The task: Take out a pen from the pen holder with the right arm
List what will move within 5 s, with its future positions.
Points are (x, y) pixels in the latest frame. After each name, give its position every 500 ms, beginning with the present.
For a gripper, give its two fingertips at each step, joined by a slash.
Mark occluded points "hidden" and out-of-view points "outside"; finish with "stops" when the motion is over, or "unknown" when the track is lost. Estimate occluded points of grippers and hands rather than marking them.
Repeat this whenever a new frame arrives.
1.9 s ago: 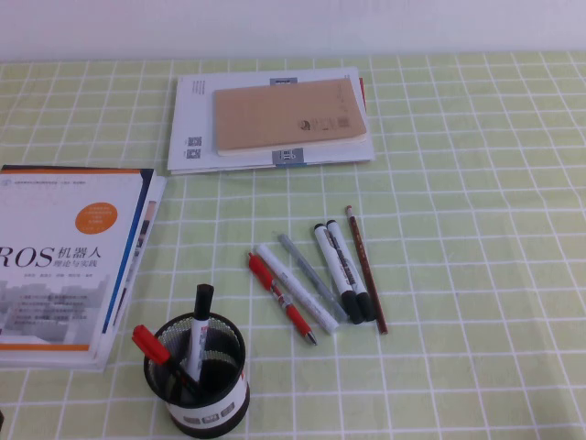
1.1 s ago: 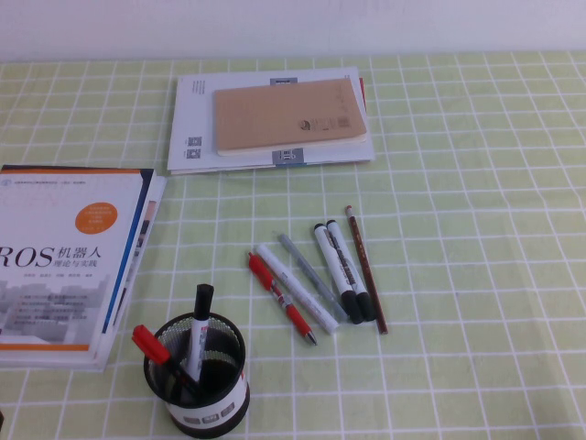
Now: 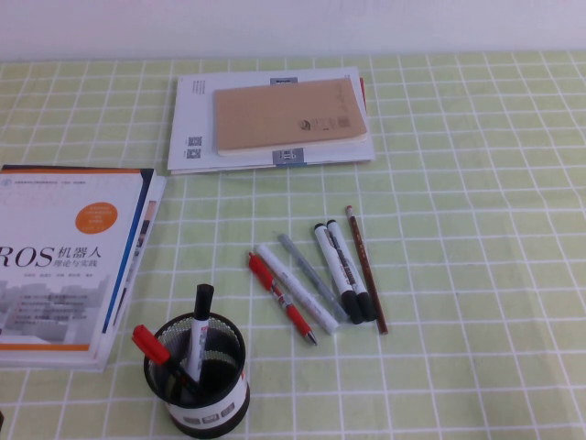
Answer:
white marker with black cap: (198, 339) (198, 339) (198, 339) (198, 339) (198, 339) (198, 339) (198, 339) (198, 339) (198, 341) (198, 335) (203, 316)
black pen with red cap: (169, 363) (169, 363) (169, 363) (169, 363) (169, 363) (169, 363) (169, 363) (169, 363) (169, 363) (170, 365) (178, 377)
black robot gripper: outside outside outside (316, 295)/(323, 289) (253, 283)/(269, 275) (214, 288)/(262, 260) (194, 296)/(245, 272) (174, 293)/(222, 273) (180, 290)/(209, 276) (182, 279)/(201, 270) (179, 245)/(199, 234)

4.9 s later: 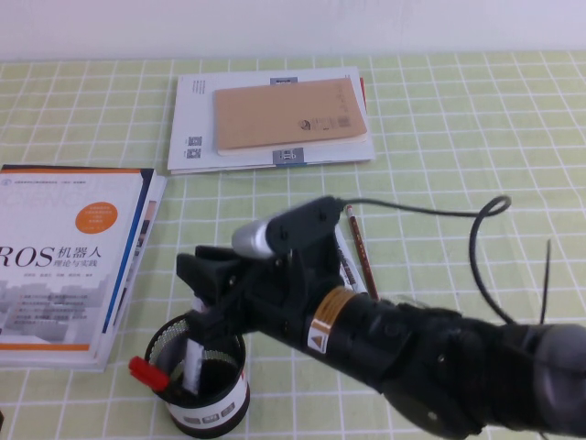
white marker with black cap: (197, 330) (227, 260) (320, 257) (413, 253) (396, 265) (381, 274) stops
black pen with red cap: (170, 386) (208, 341) (195, 347) (183, 353) stops
black robot gripper: (179, 262)/(198, 252) (181, 174)/(203, 162) (287, 187)/(306, 179) (392, 199)/(409, 196) (375, 216)/(392, 213) (359, 229)/(378, 226) (351, 227)/(375, 223) (348, 217)/(377, 214) (426, 233)/(467, 240) (498, 279)/(528, 287) (565, 331)/(576, 337)

